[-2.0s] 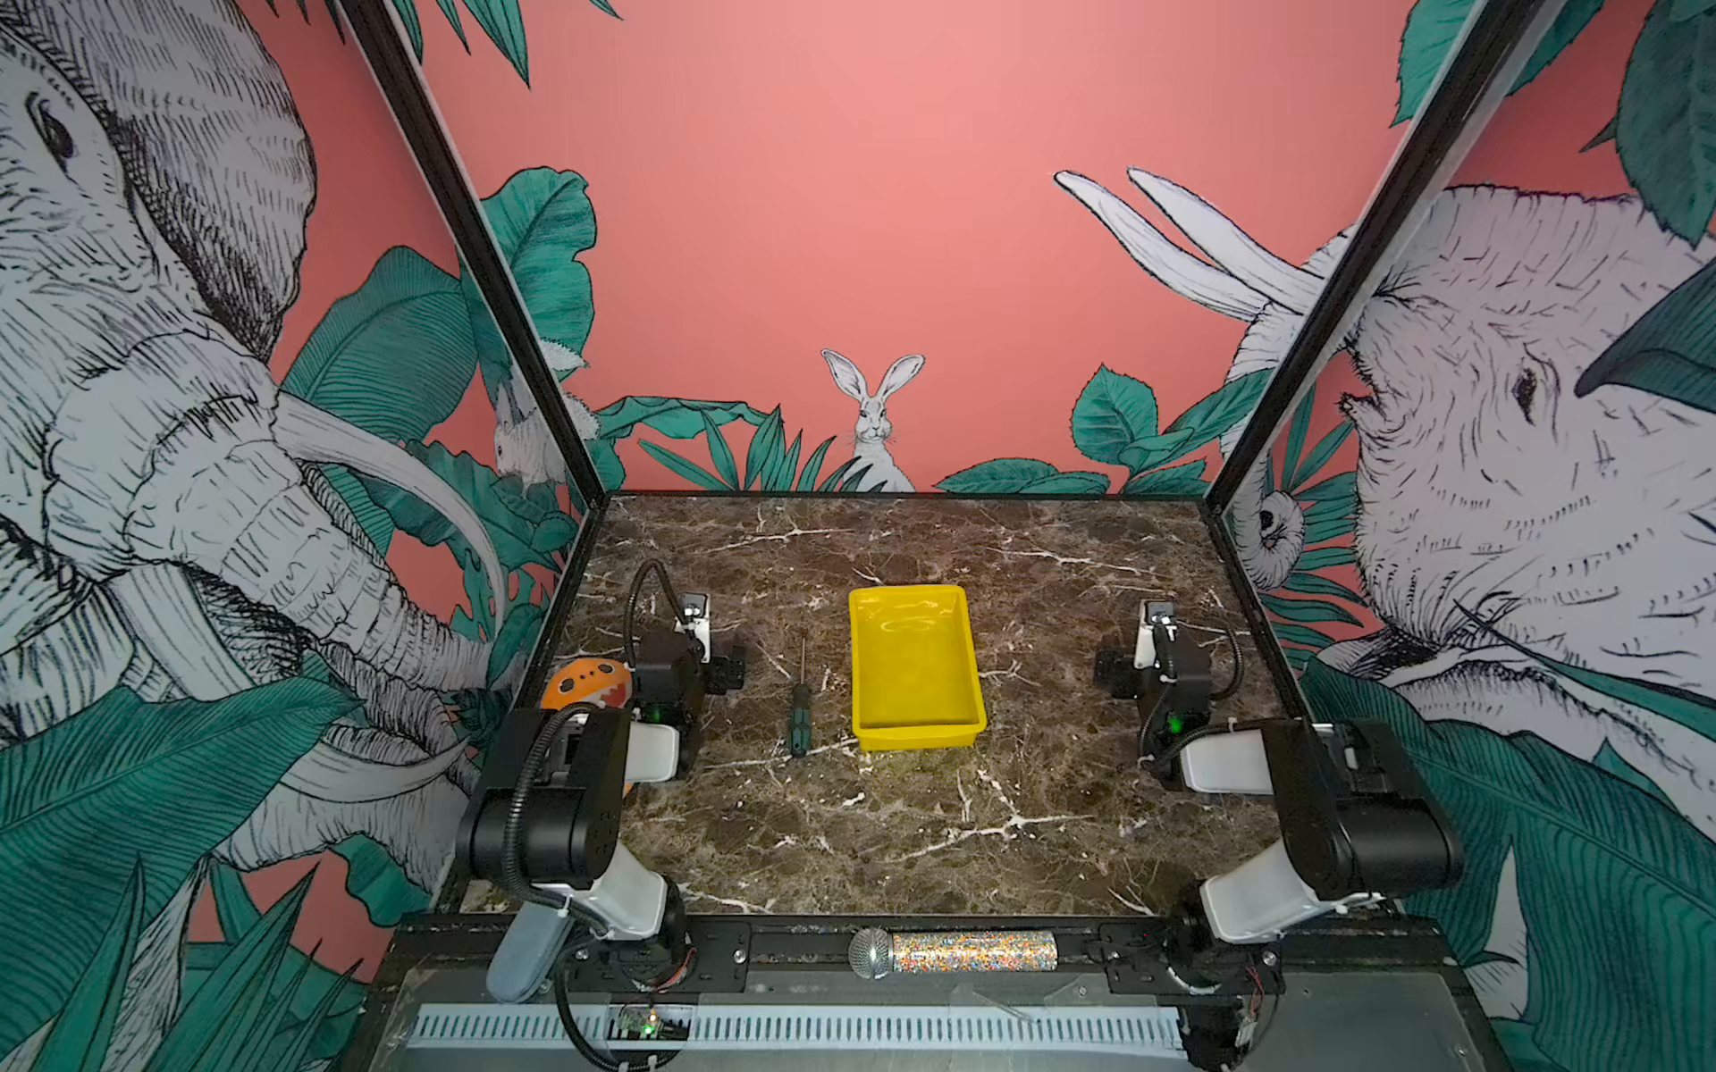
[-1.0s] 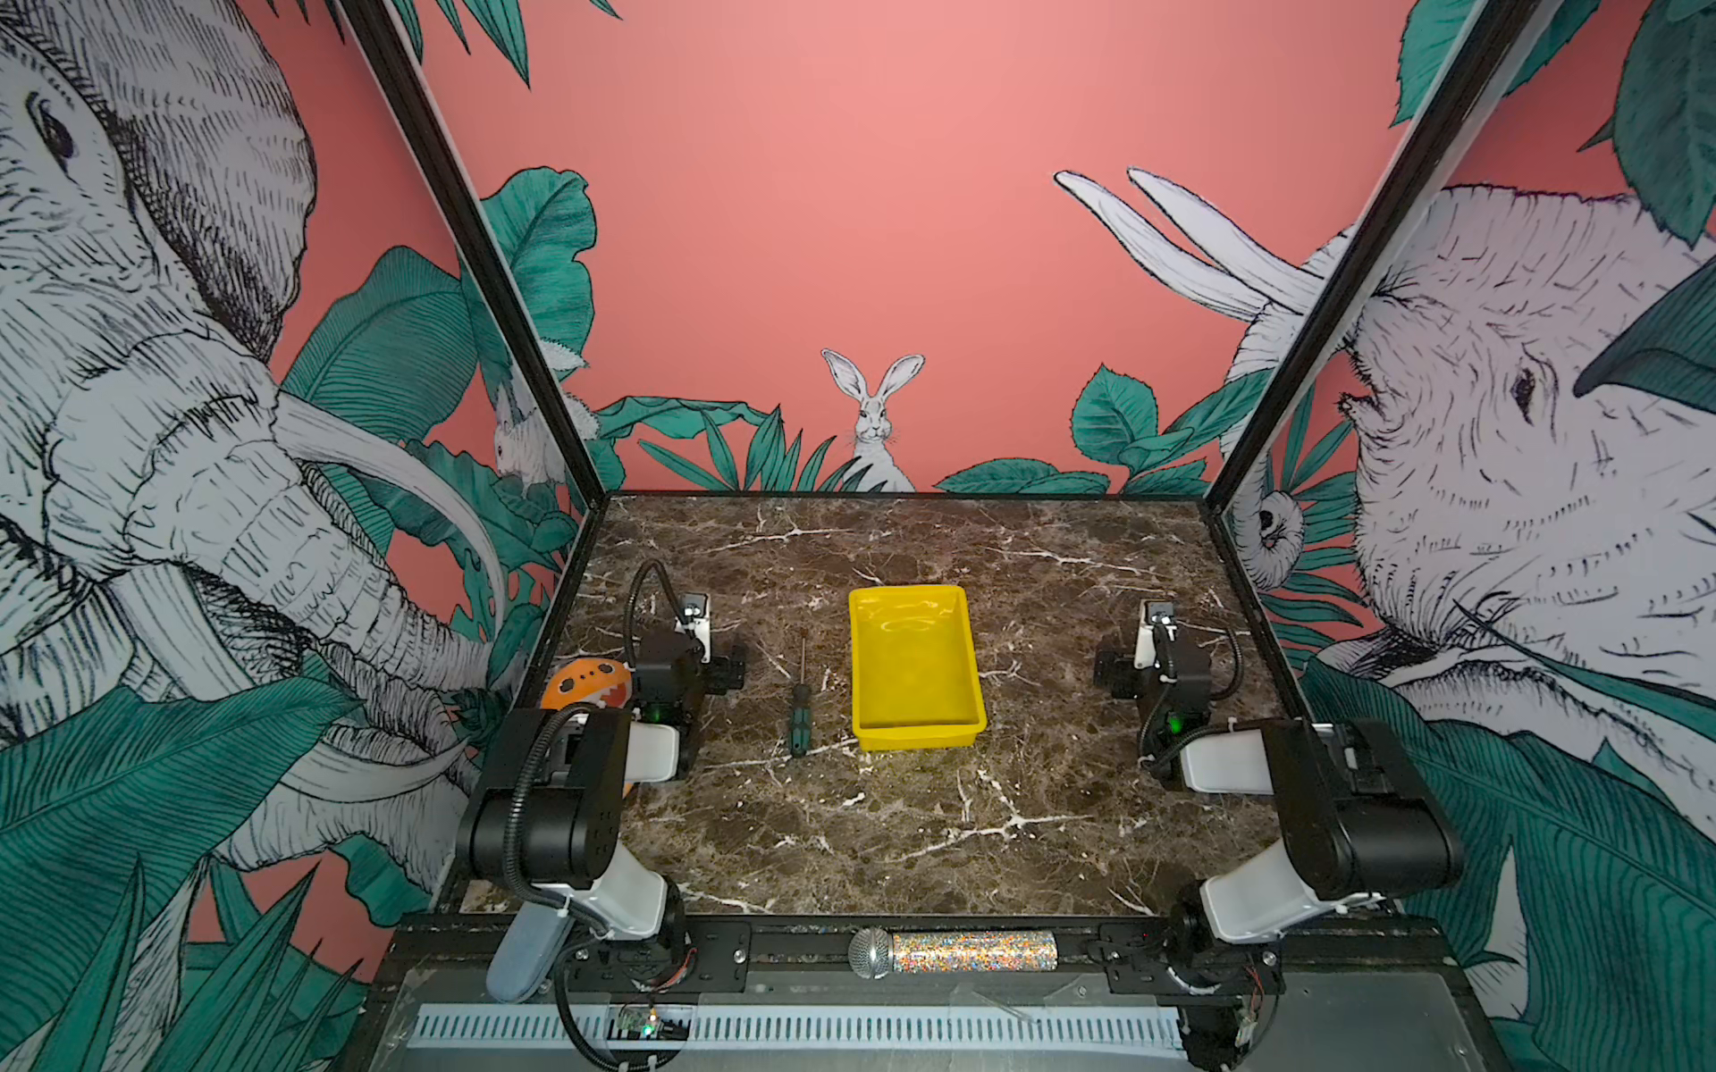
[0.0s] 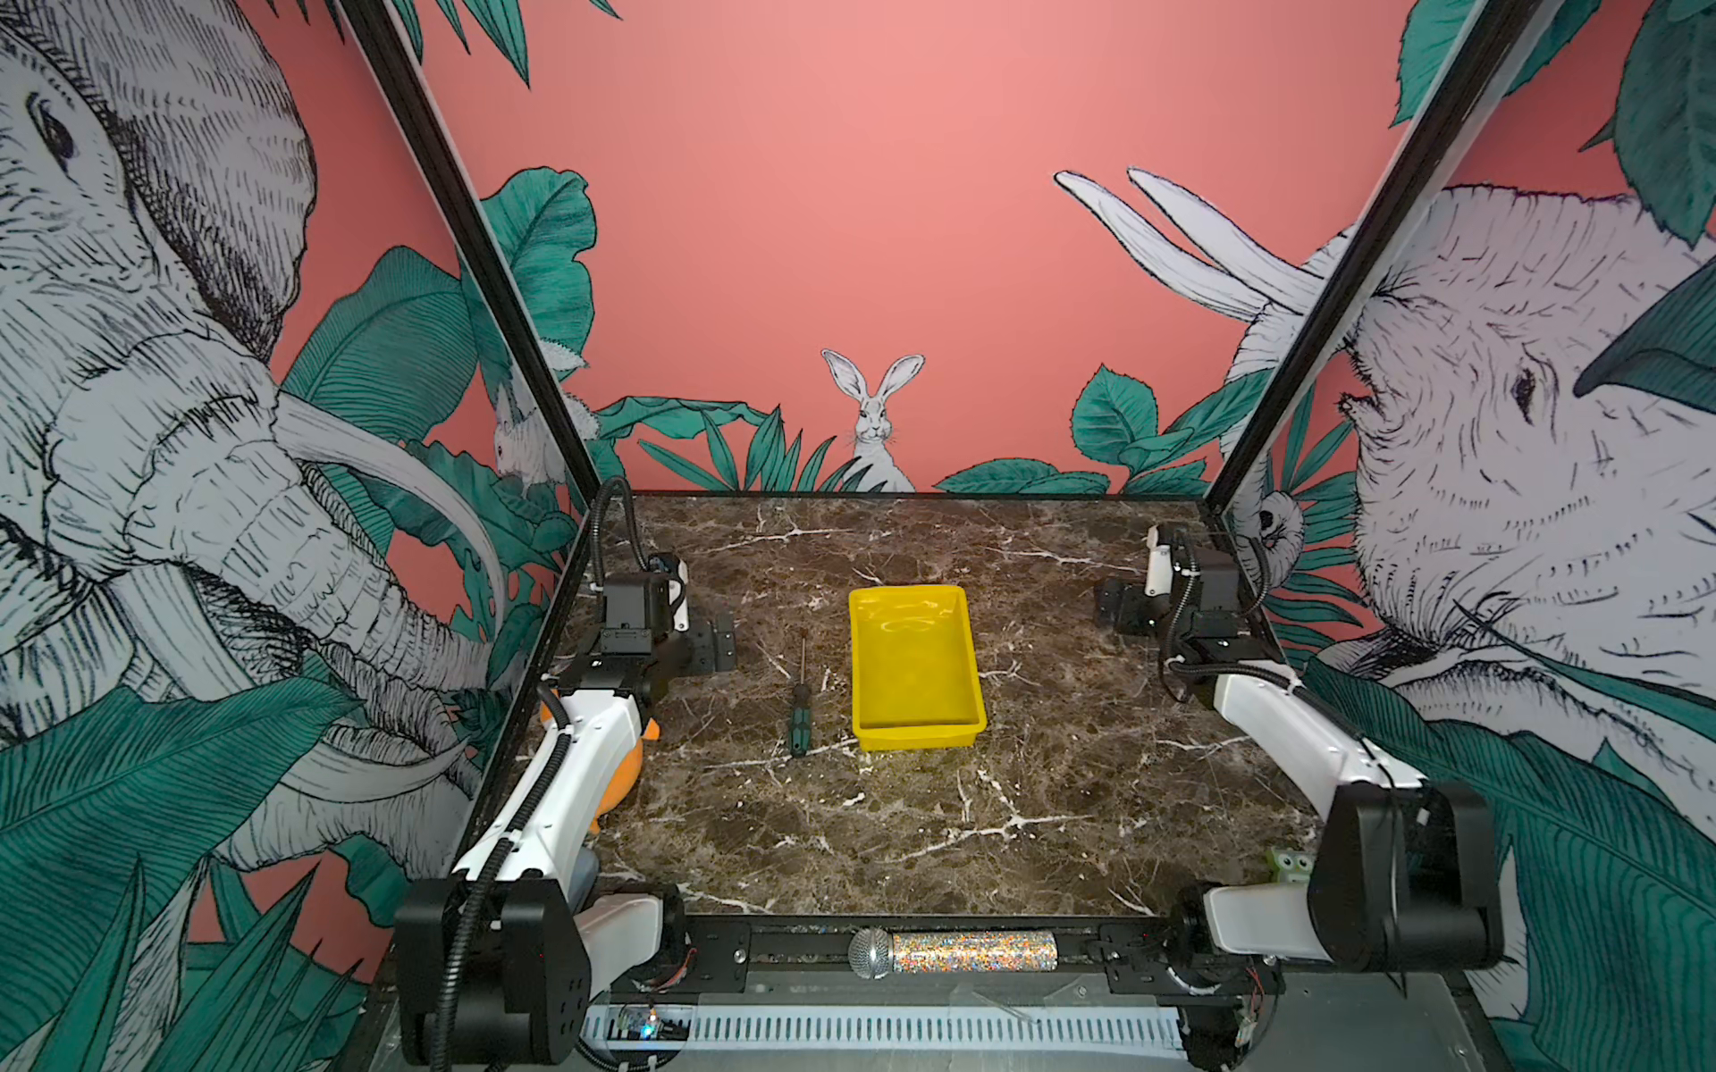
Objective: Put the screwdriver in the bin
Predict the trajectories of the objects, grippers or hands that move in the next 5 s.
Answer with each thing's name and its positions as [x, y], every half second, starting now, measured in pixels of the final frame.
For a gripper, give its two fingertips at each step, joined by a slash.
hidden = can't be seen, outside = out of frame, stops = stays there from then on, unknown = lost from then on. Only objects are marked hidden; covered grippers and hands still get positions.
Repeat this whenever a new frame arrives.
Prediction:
green-handled screwdriver: [799, 702] [799, 702] [799, 702] [799, 702] [799, 702] [799, 702] [799, 702] [799, 702] [792, 678] [834, 642] [914, 648]
left gripper: [732, 659]/[732, 632] [751, 681]/[751, 649] [775, 683]/[775, 649] [785, 704]/[815, 686] [782, 713]/[820, 705] [780, 710]/[823, 705] [778, 710]/[823, 707] [784, 710]/[815, 711] [782, 686]/[803, 689] [823, 650]/[844, 656] [901, 656]/[920, 664]
right gripper: [1097, 611]/[1097, 590] [1113, 608]/[1113, 584] [1099, 624]/[1099, 600] [1084, 619]/[1084, 595] [1080, 643]/[1080, 619] [1083, 662]/[1083, 638] [1081, 662]/[1081, 638] [1065, 657]/[1065, 635] [1041, 643]/[1041, 624] stops

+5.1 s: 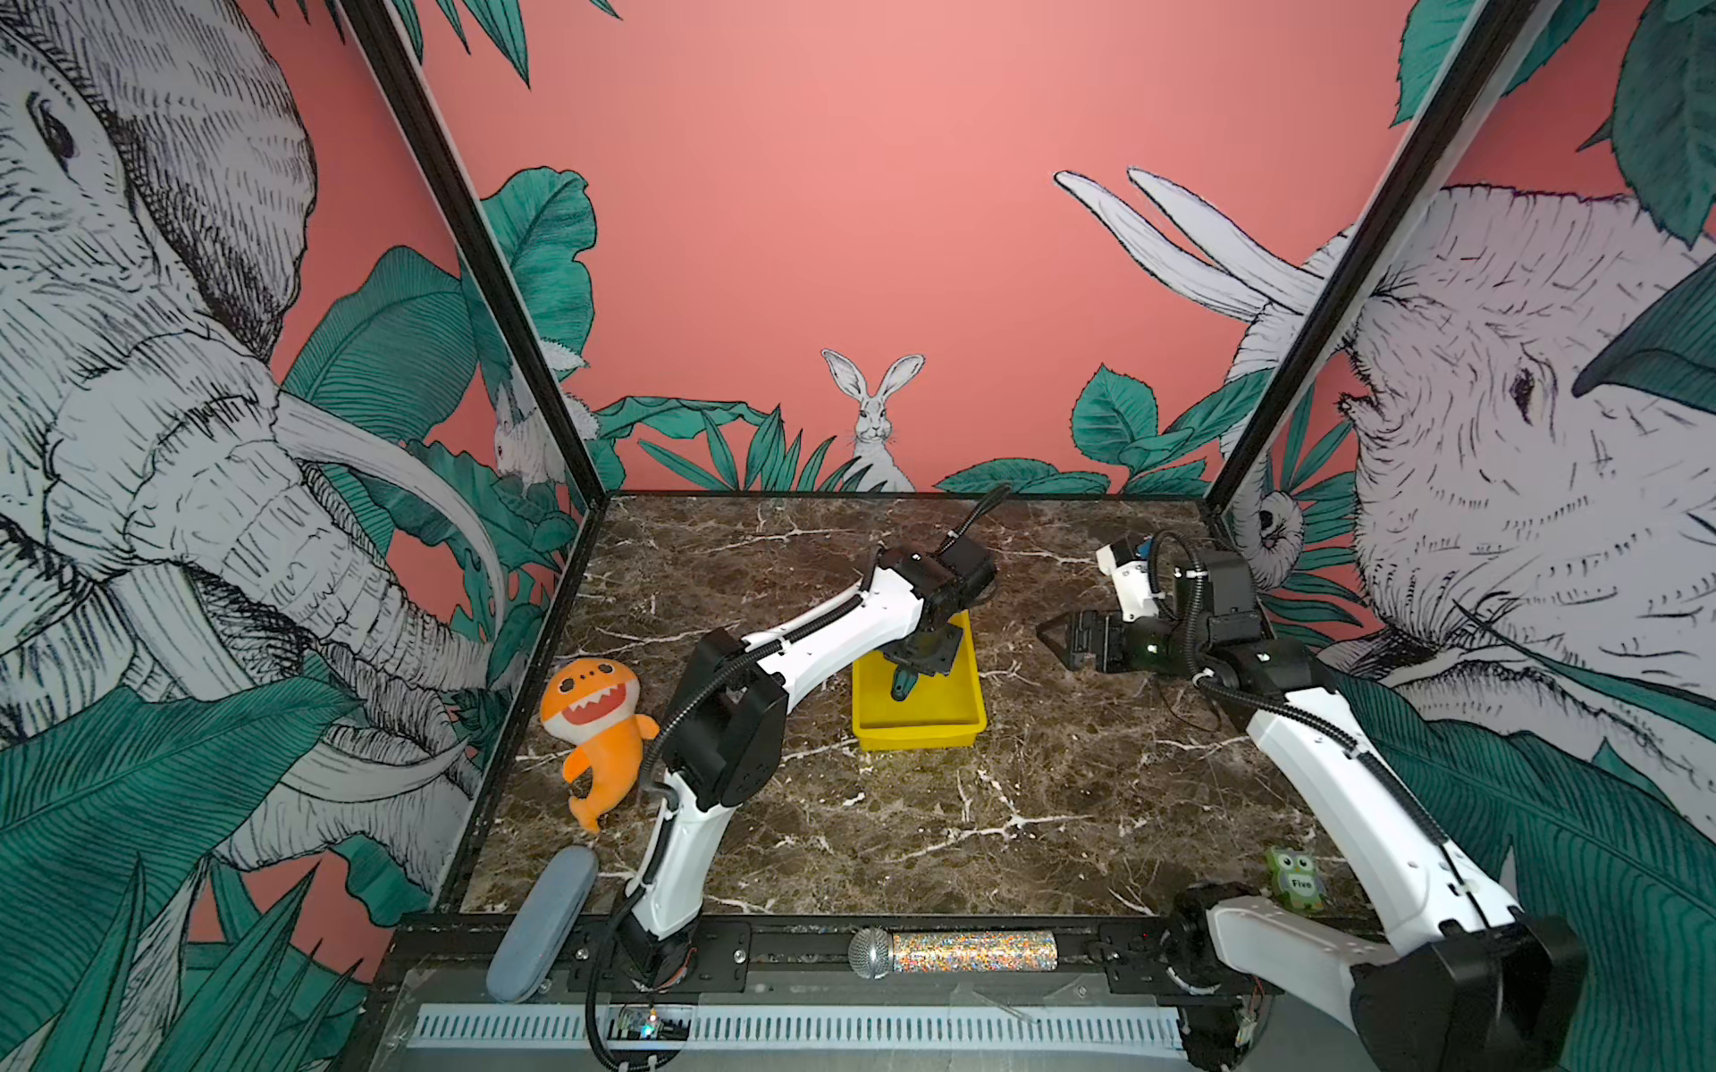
left gripper: [912, 657]/[930, 665] [907, 674]/[925, 682] [907, 653]/[931, 662] [908, 629]/[937, 638] [909, 605]/[943, 615] [855, 611]/[890, 618] [808, 633]/[833, 631] [766, 660]/[778, 648] [729, 684]/[729, 663] [728, 686]/[728, 665] [739, 671]/[739, 652]
right gripper: [1038, 641]/[1038, 622] [1065, 673]/[1065, 654] [1073, 687]/[1073, 667] [1079, 700]/[1079, 679] [1085, 712]/[1085, 691] [1096, 680]/[1096, 656] [1108, 666]/[1108, 642] [1119, 661]/[1119, 637] [1127, 658]/[1127, 634] [1109, 669]/[1109, 648] [1093, 675]/[1093, 657]

